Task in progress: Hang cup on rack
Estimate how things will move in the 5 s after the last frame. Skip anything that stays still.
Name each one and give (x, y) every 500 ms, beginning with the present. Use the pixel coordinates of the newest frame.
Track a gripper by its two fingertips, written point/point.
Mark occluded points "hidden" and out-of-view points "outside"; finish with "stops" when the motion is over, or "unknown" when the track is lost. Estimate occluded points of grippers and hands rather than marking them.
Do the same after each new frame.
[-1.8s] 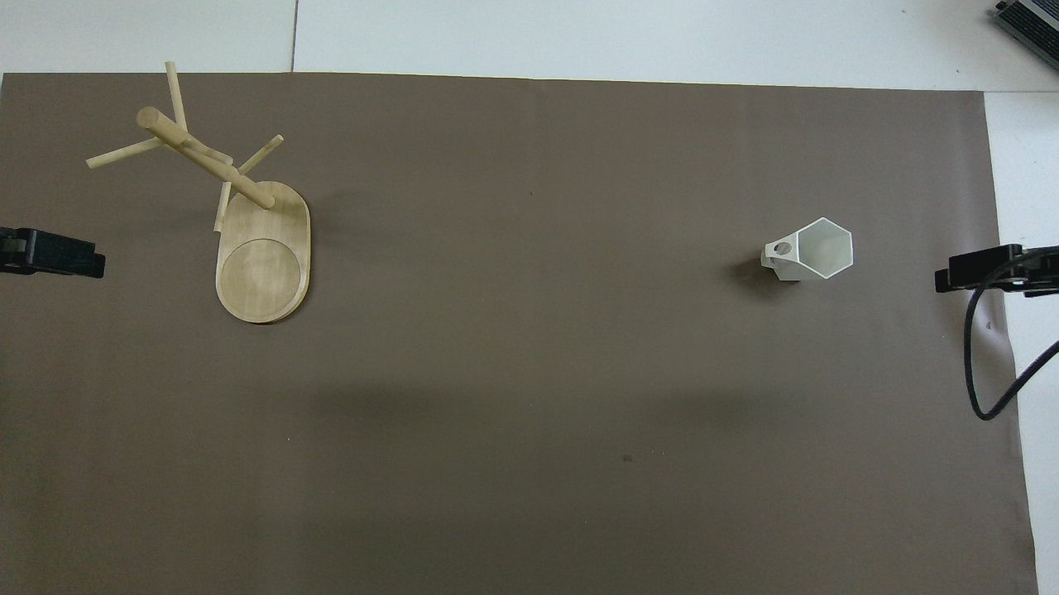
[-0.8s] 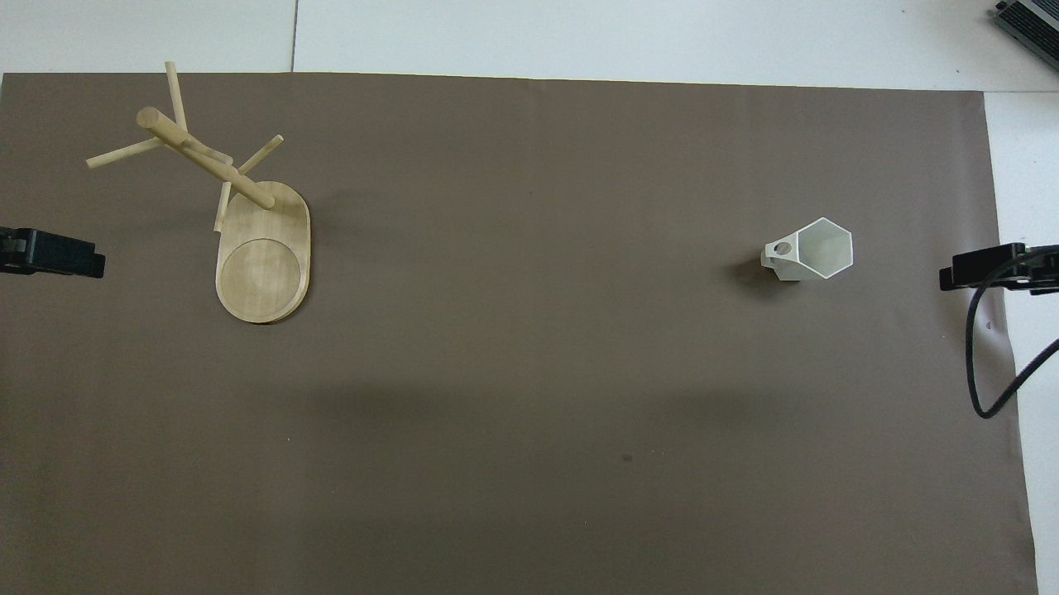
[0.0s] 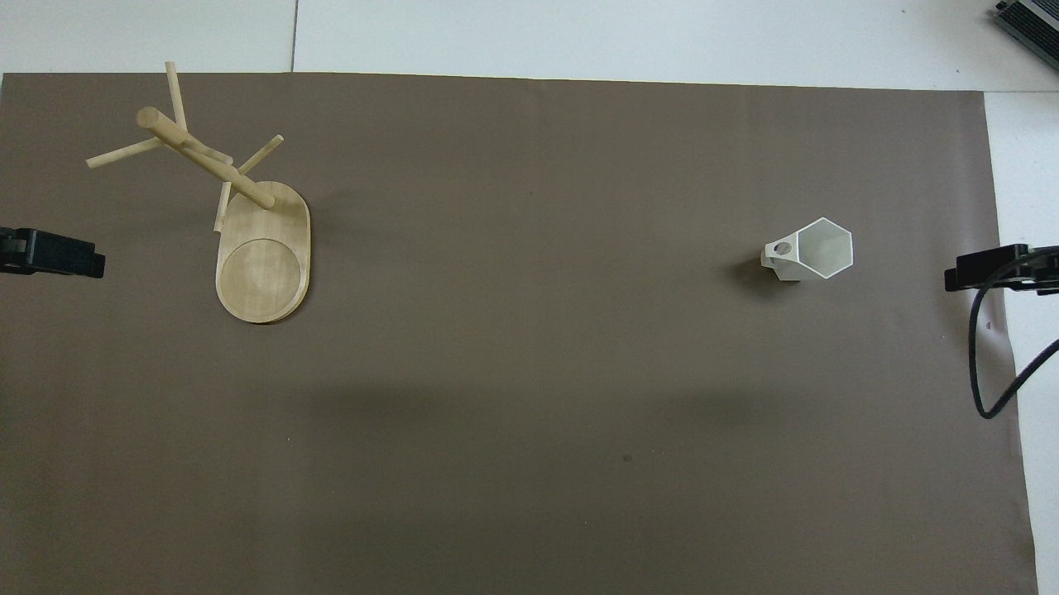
robot's right gripper: (1039, 284)/(953, 281) (1039, 284)/(953, 281) (1039, 284)/(953, 281) (1036, 273)/(950, 269) (1013, 249)/(932, 245) (975, 232)/(900, 229) (940, 222)/(871, 219) (902, 227)/(839, 224) (890, 234)/(829, 231) (882, 246)/(822, 243) (870, 246)/(827, 247)

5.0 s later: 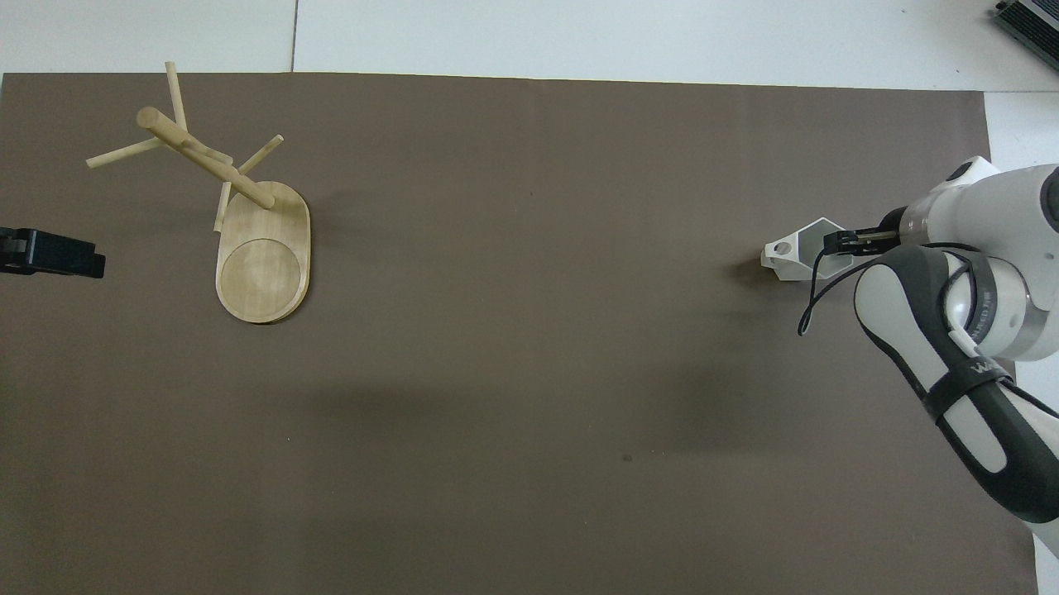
white hexagonal cup: (811, 250) (818, 246) (825, 245) (830, 249) (795, 255) (711, 264) (591, 291) (484, 295) (421, 279) (395, 274) (395, 273)
robot's left gripper: (90, 265)/outside (90, 265)/outside (90, 265)/outside (90, 265)/outside (96, 269)/(1, 263) (100, 301)/(4, 307) (184, 380)/(88, 410) (270, 382)/(211, 462) (276, 312)/(272, 407) (279, 274)/(283, 361) (303, 232)/(307, 318)
robot's right gripper: (870, 246)/(827, 247) (857, 244)/(841, 244) (855, 240)/(852, 240) (865, 241)/(862, 241) (827, 247)/(824, 247) (748, 253)/(744, 254) (623, 295)/(619, 295) (528, 288)/(524, 287) (472, 288)/(469, 287) (449, 281)/(445, 279) (449, 281)/(445, 279)

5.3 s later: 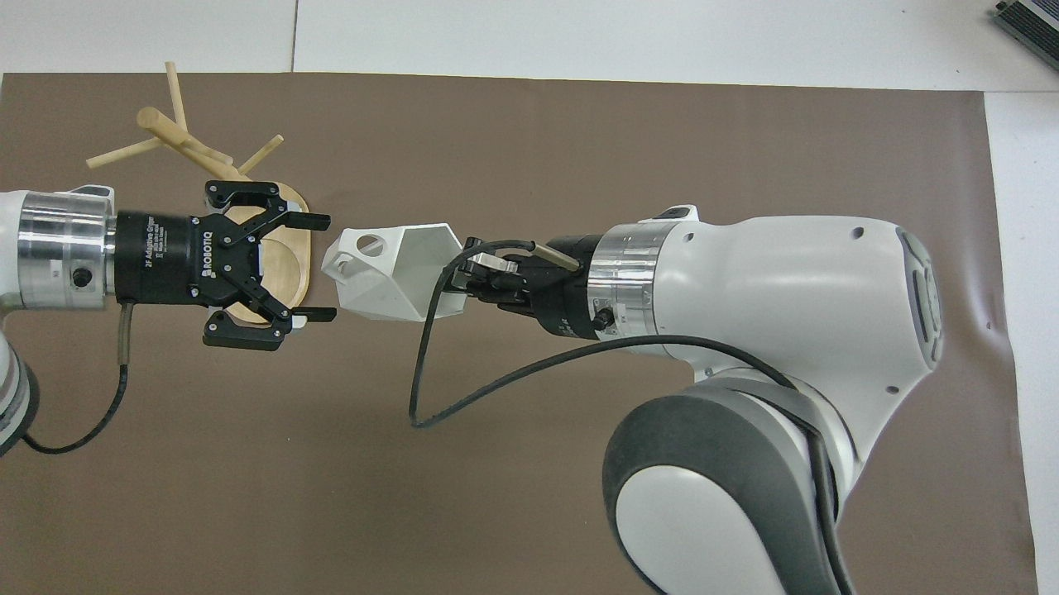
white hexagonal cup: (395, 273) (398, 271) (396, 272) (400, 270) (397, 270) (392, 270) (378, 275) (352, 267) (328, 246) (306, 225) (287, 214)
robot's left gripper: (326, 223)/(331, 308) (371, 227)/(373, 315) (381, 232)/(382, 320) (395, 251)/(395, 318) (392, 251)/(392, 318) (387, 251)/(387, 317) (375, 260)/(374, 324) (337, 269)/(343, 325) (302, 247)/(326, 289) (284, 239)/(313, 274) (265, 233)/(299, 263)
robot's right gripper: (449, 281)/(445, 279) (451, 279)/(447, 277) (450, 280)/(446, 278) (453, 277)/(449, 275) (454, 281)/(443, 275) (477, 291)/(426, 265) (492, 293)/(423, 262) (547, 262)/(476, 242) (687, 211)/(618, 204) (842, 187)/(778, 190) (925, 192)/(860, 193)

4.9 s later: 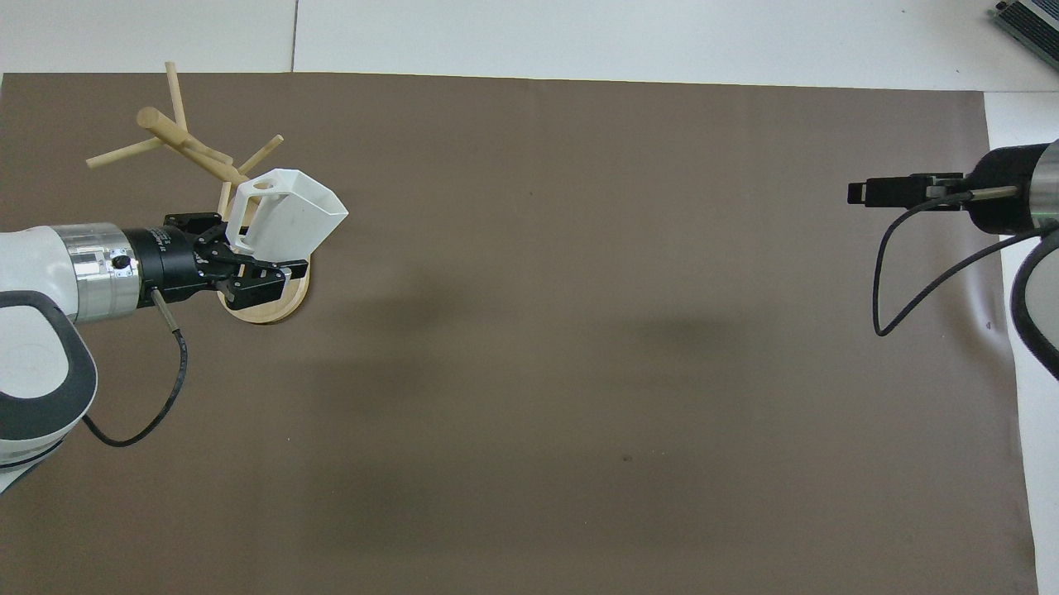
white hexagonal cup: (288, 215) (278, 205) (274, 196) (275, 191) (269, 186) (260, 181) (258, 179) (252, 175) (245, 172) stops
robot's left gripper: (267, 233)/(300, 263) (257, 223)/(292, 253) (253, 216)/(291, 241) (257, 213)/(296, 235) (251, 210)/(291, 230) (244, 206)/(285, 224) (242, 204)/(283, 221) (237, 202)/(279, 216) (234, 201)/(276, 211) stops
robot's right gripper: (915, 192)/(851, 193) (989, 195)/(912, 202) (1026, 208)/(941, 219) (1044, 223)/(957, 234) outside/(974, 244) outside/(978, 239) outside/(977, 243) outside/(975, 244) stops

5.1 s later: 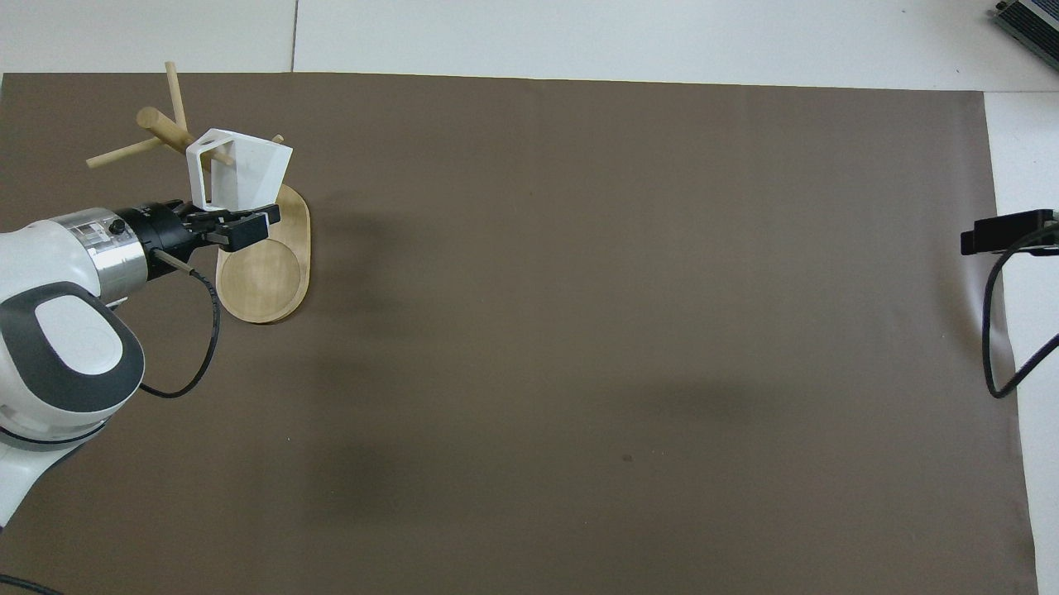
robot's left gripper: (229, 202)/(272, 209) (213, 203)/(267, 211) (200, 210)/(257, 227) (151, 224)/(214, 255) (105, 208)/(163, 265) (98, 186)/(119, 271) (97, 199)/(58, 276) (113, 240)/(33, 276) (115, 290)/(16, 293) (112, 285)/(12, 283) (126, 281)/(28, 276)
robot's right gripper: outside/(970, 243) outside/(970, 243) outside/(970, 247) (1056, 273)/(964, 272) stops

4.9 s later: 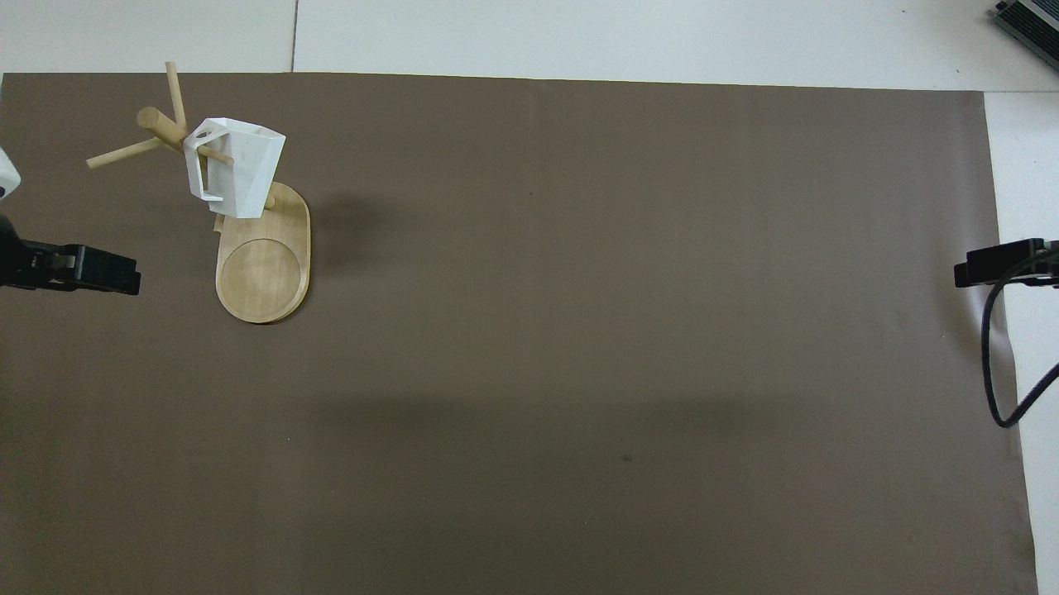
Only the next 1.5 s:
robot's left gripper: (126, 282)/(28, 278) (137, 275)/(40, 270) (135, 277)/(38, 271) (148, 279)/(51, 271)

